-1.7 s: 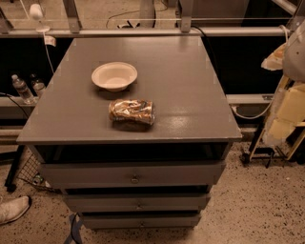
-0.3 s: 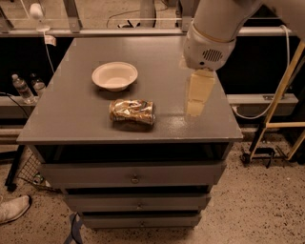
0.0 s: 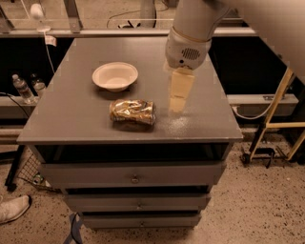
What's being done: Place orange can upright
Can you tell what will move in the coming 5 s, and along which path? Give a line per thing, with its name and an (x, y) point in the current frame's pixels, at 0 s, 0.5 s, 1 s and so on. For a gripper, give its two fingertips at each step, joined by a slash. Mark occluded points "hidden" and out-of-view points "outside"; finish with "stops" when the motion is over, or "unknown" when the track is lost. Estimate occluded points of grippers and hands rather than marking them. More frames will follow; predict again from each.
orange can: (132, 112) (132, 112) (132, 112) (132, 112) (132, 112) (132, 112) (132, 112) (133, 111) (136, 109) (140, 95) (144, 86)
robot gripper: (174, 116)/(166, 67) (154, 118)/(151, 71) (141, 122)/(141, 75) (131, 126)/(134, 80) (119, 130)/(128, 84) (116, 133)/(126, 89) (117, 132)/(127, 93) (121, 129)/(128, 98) (125, 124)/(130, 102) (127, 107)/(131, 89) (131, 97)/(134, 79)

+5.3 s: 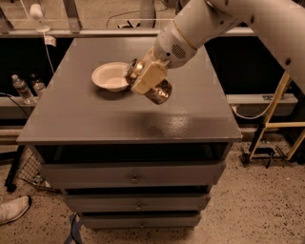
orange can: (148, 81) (150, 80) (153, 81) (156, 82) (159, 84) (159, 84) (159, 87) (158, 89) (157, 91) (156, 92) (153, 92)
robot gripper: (135, 92)/(136, 74) (136, 90)/(138, 73) (139, 89)/(141, 72) (143, 89)/(145, 72) (146, 89)/(149, 72) (147, 89)/(149, 73) (147, 91)/(151, 75) (146, 92)/(150, 76) (145, 93)/(149, 77) (143, 94)/(149, 77) (140, 95)/(148, 76)

